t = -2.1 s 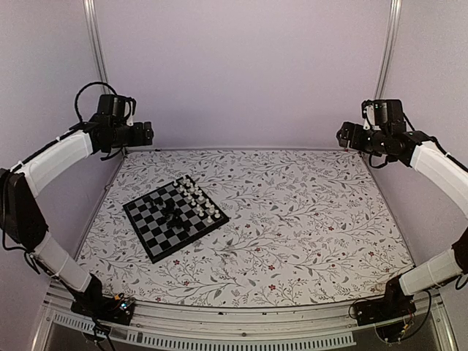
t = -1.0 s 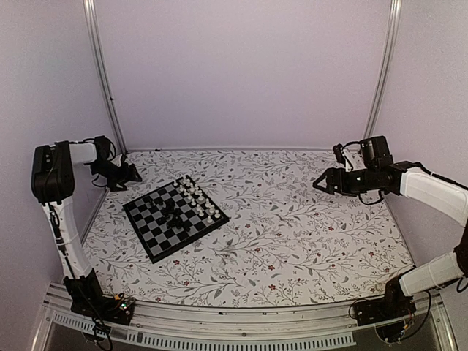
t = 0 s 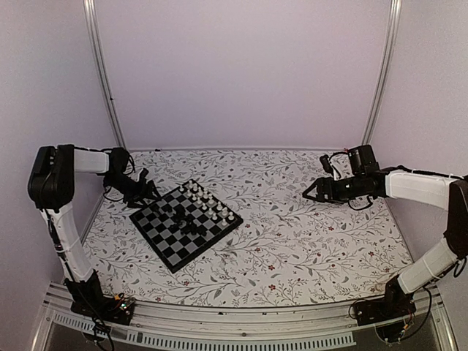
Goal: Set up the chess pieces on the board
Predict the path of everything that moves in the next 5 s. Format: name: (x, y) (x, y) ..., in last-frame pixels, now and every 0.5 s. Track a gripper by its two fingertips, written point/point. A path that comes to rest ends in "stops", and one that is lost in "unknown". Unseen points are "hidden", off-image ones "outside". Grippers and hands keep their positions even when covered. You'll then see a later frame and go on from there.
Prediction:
chessboard: (185, 224) (203, 231) (220, 237) (232, 240) (247, 241) (256, 243) (257, 242) (258, 240) stops
black chess rook: (169, 209) (184, 217) (200, 225) (212, 232) (229, 236) (239, 238) stops
black chess bishop: (165, 209) (180, 217) (195, 226) (206, 233) (223, 238) (232, 240) stops
black chess knight: (192, 226) (213, 231) (233, 236) (247, 239) (266, 239) (275, 239) (277, 239) (275, 235) stops
robot's left gripper: (147, 206)/(161, 199) (159, 215)/(174, 210) (174, 227)/(189, 222) (185, 237)/(200, 233) (203, 240)/(217, 237) (211, 244)/(225, 242) (212, 245)/(226, 244) (211, 246)/(225, 245) (203, 236)/(218, 238) (200, 214)/(216, 218) (196, 213)/(212, 214)
robot's right gripper: (304, 195)/(317, 197) (296, 198)/(309, 200) (290, 200)/(302, 203) (287, 203)/(299, 207) (289, 207)/(301, 212) (295, 211)/(309, 215) (294, 214)/(308, 218) (288, 205)/(301, 210) (295, 196)/(309, 202) (275, 194)/(285, 191) (239, 222)/(247, 216)

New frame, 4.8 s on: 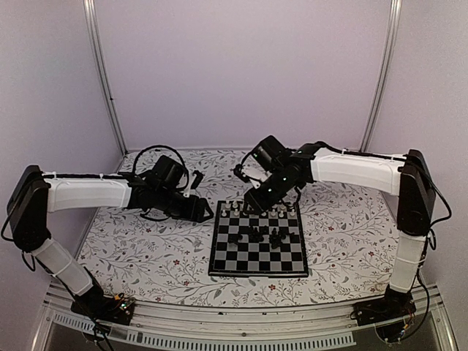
black chess rook: (239, 237) (239, 237) (239, 237) (239, 237) (239, 237) (239, 237) (239, 237) (239, 237) (239, 236) (240, 232) (241, 225)
robot's right gripper: (246, 211)/(254, 206) (240, 229)/(249, 222) (239, 232)/(247, 225) (236, 230)/(243, 224) (236, 233)/(241, 228) (235, 233)/(241, 228) (236, 233)/(241, 229) (237, 232)/(240, 229) (236, 233)/(242, 227) (237, 232)/(242, 228) (239, 232)/(240, 231)

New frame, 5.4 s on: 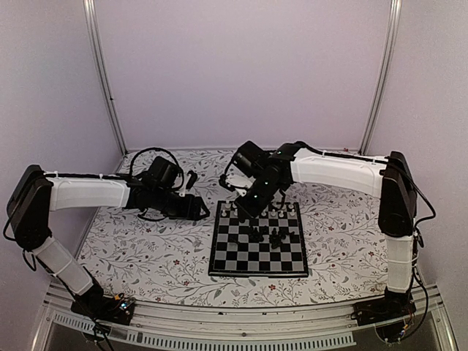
black chess rook: (242, 219) (277, 235) (294, 253) (295, 263) stops
robot's left gripper: (192, 214)/(208, 214) (192, 205)/(209, 206) (190, 205)/(207, 206) (190, 208)/(207, 209) (189, 209)/(206, 210) (189, 209)/(205, 210) (190, 210)/(206, 211) (204, 215)/(217, 219) (220, 232)/(232, 237) (225, 234)/(235, 238) (228, 237)/(237, 241)
robot's right gripper: (241, 217)/(243, 216) (274, 231)/(275, 230) (295, 249)/(297, 247) (293, 263)/(295, 261) (295, 263)/(297, 260) (295, 261)/(297, 259) (294, 264)/(300, 257) (277, 234)/(285, 226) (276, 229)/(285, 223) (273, 232)/(282, 226) (268, 236)/(276, 230)

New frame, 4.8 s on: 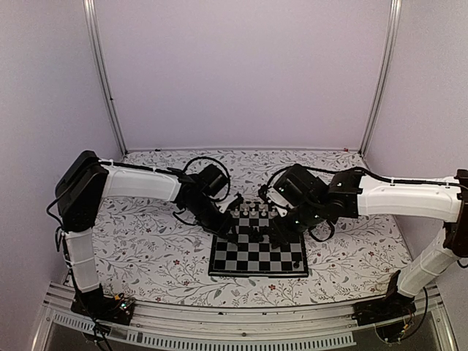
robot's left gripper: (227, 236)/(236, 240) (229, 239)/(237, 242) (229, 246)/(233, 248) (227, 249)/(229, 249) (225, 249)/(227, 249) (226, 247)/(229, 246) (227, 242)/(233, 241) (230, 236)/(236, 237) (231, 239)/(239, 240) (228, 241)/(235, 243) (234, 243)/(236, 244)
robot's right gripper: (270, 234)/(278, 228) (265, 237)/(273, 231) (250, 246)/(257, 241) (239, 241)/(246, 237) (237, 231)/(244, 230) (236, 238)/(243, 236) (239, 238)/(246, 237) (243, 236)/(250, 234) (247, 234)/(254, 232) stops

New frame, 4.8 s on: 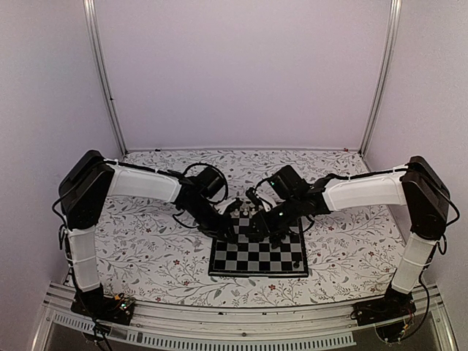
black chess bishop: (233, 240) (238, 245) (240, 247) (240, 246) (241, 244) (251, 233) (270, 245) (276, 258) (276, 264) stops
robot's left gripper: (231, 242)/(235, 242) (234, 246)/(236, 246) (233, 246)/(234, 245) (233, 245)/(235, 244) (233, 244)/(235, 243) (227, 235)/(233, 233) (224, 216)/(231, 215) (222, 213)/(230, 213) (217, 223)/(225, 223) stops
robot's right gripper: (247, 234)/(254, 232) (247, 233)/(254, 232) (243, 241)/(251, 240) (242, 247)/(248, 245) (241, 246)/(242, 245) (248, 235)/(249, 234) (275, 248)/(276, 246) (280, 258)/(281, 257) (278, 265)/(279, 264) stops

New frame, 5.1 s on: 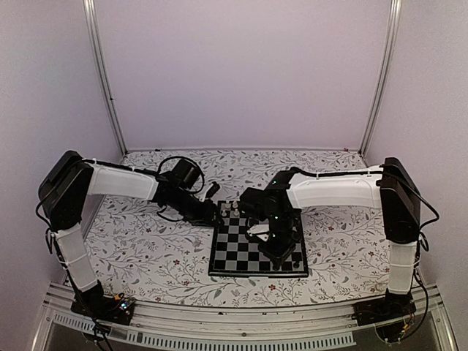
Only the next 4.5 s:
black chess knight: (274, 233) (274, 233) (274, 233) (274, 233) (274, 233) (273, 232) (274, 231) (293, 258) (288, 260) (286, 263)
robot's left gripper: (215, 225)/(223, 224) (215, 225)/(223, 225) (222, 209)/(229, 209) (224, 210)/(230, 210) (224, 211)/(230, 211) (223, 212)/(230, 212) (222, 214)/(229, 214) (223, 216)/(230, 216) stops
robot's right gripper: (277, 266)/(279, 264) (264, 252)/(273, 244) (277, 213)/(284, 210) (273, 225)/(280, 221) (272, 233)/(278, 230) (275, 232)/(276, 231) (273, 238)/(275, 237) (293, 259)/(294, 258) (286, 259)/(287, 259) (284, 262)/(288, 259)

